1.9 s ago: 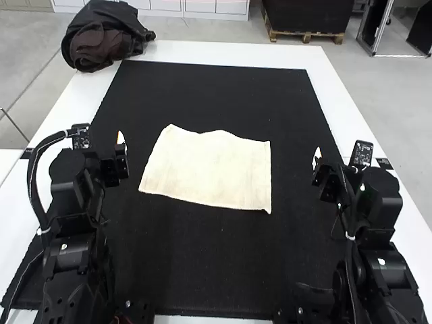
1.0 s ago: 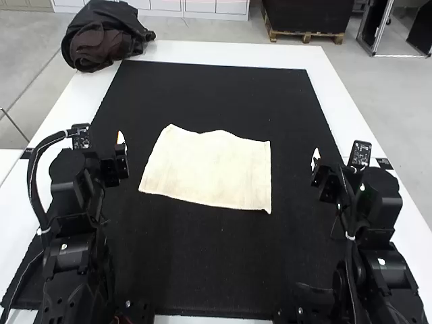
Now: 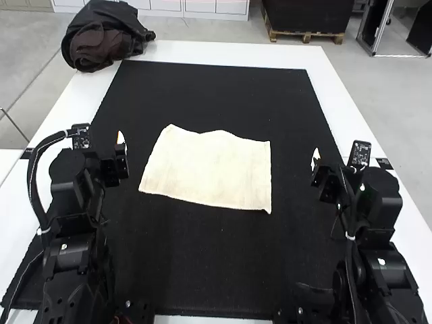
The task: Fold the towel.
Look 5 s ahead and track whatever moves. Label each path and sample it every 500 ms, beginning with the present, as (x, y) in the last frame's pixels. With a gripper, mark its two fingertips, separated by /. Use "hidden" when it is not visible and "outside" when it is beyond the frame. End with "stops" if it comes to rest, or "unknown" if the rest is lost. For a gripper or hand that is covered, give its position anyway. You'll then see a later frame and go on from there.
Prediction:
robot's left gripper: (84, 141)/(120, 134) (84, 141)/(120, 134) (68, 102)/(112, 102) (55, 20)/(101, 24) (103, 87)/(135, 91) (126, 125)/(154, 130) (137, 134)/(162, 139) (141, 137)/(165, 142) (144, 132)/(167, 136) stops
robot's right gripper: (318, 149)/(352, 152) (318, 150)/(352, 151) (328, 124)/(367, 120) (338, 46)/(381, 37) (297, 127)/(324, 126) (294, 122)/(322, 120) (278, 140)/(302, 142) (270, 147)/(292, 148) (261, 149)/(282, 149) (258, 150)/(278, 151) (256, 147)/(276, 147)

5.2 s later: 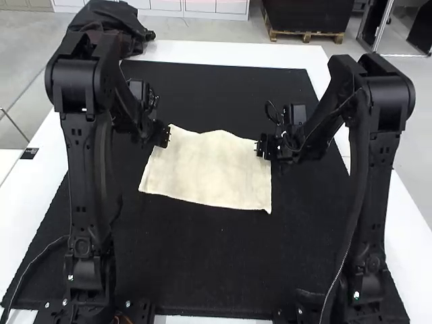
cream towel: (211, 169) (211, 169) (211, 169) (210, 168) (209, 162) (209, 160) (209, 162) (208, 165) (207, 169) (206, 173) (206, 177)
robot's left gripper: (147, 130)/(169, 134) (148, 134)/(170, 138) (163, 137)/(167, 138) (165, 136)/(165, 136) (162, 122)/(162, 122) (161, 115)/(161, 115) (159, 117)/(159, 117) (156, 120)/(156, 120) (153, 133)/(153, 133) (151, 140)/(151, 140) (150, 147)/(150, 147)
robot's right gripper: (255, 145)/(275, 145) (255, 146)/(275, 145) (266, 147)/(268, 147) (266, 146)/(266, 146) (267, 127)/(267, 127) (274, 126)/(274, 126) (273, 127)/(273, 127) (274, 136)/(274, 136) (274, 148)/(274, 148) (275, 163)/(275, 163) (275, 169)/(275, 169)

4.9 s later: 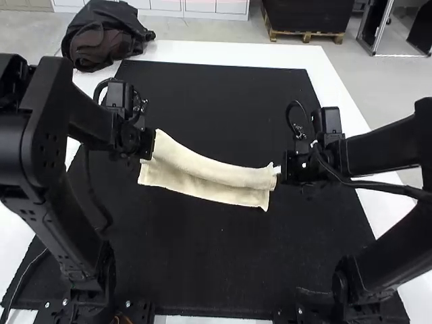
cream towel: (206, 176) (205, 182) (204, 183) (204, 183) (204, 183) (204, 183) (203, 182) (204, 176) (199, 173) (189, 173) (182, 173)
robot's left gripper: (150, 143)/(150, 143) (141, 158)/(154, 161) (127, 147)/(155, 152) (124, 129)/(152, 134) (121, 122)/(151, 127) (121, 125)/(150, 129) (119, 120)/(149, 124) (117, 118)/(148, 122) (112, 118)/(143, 120) (101, 130)/(133, 130) (88, 128)/(121, 126)
robot's right gripper: (275, 167)/(275, 167) (271, 169)/(282, 169) (267, 170)/(286, 170) (259, 180)/(279, 178) (255, 187)/(275, 185) (249, 185)/(269, 182) (258, 186)/(258, 186) (259, 164)/(259, 164) (242, 143)/(242, 143) (216, 148)/(216, 148) (192, 147)/(192, 147)

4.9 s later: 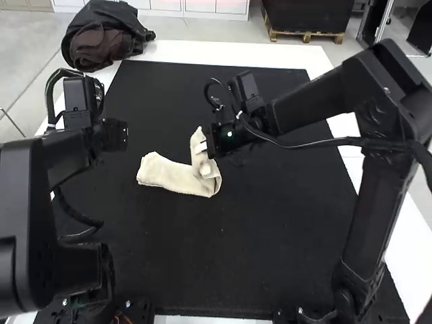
cream towel: (183, 173) (178, 171) (173, 171) (170, 171) (169, 172) stops
robot's right gripper: (196, 146)/(196, 146) (178, 149)/(178, 149) (165, 149)/(165, 149) (153, 148)/(160, 146) (140, 131)/(158, 126) (170, 121)/(174, 120) (171, 140)/(171, 140) (167, 149)/(167, 149) (163, 156)/(163, 156) (157, 158)/(157, 158) (146, 164)/(146, 164)

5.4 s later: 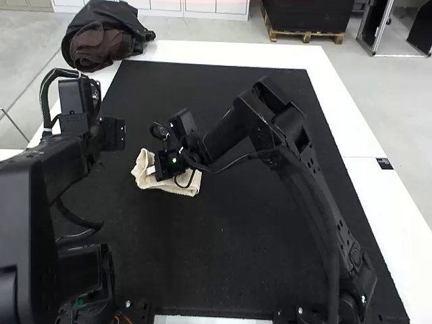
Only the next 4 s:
robot's left gripper: (86, 125)/(120, 123) (82, 102)/(117, 101) (81, 66)/(118, 66) (76, 11)/(117, 12) outside outside outside (61, 83)/(107, 79) (74, 137)/(112, 130)
robot's right gripper: (146, 168)/(146, 168) (146, 148)/(146, 148) (165, 58)/(165, 58) outside outside outside (414, 13)/outside (346, 99)/(389, 104) (322, 148)/(357, 152)

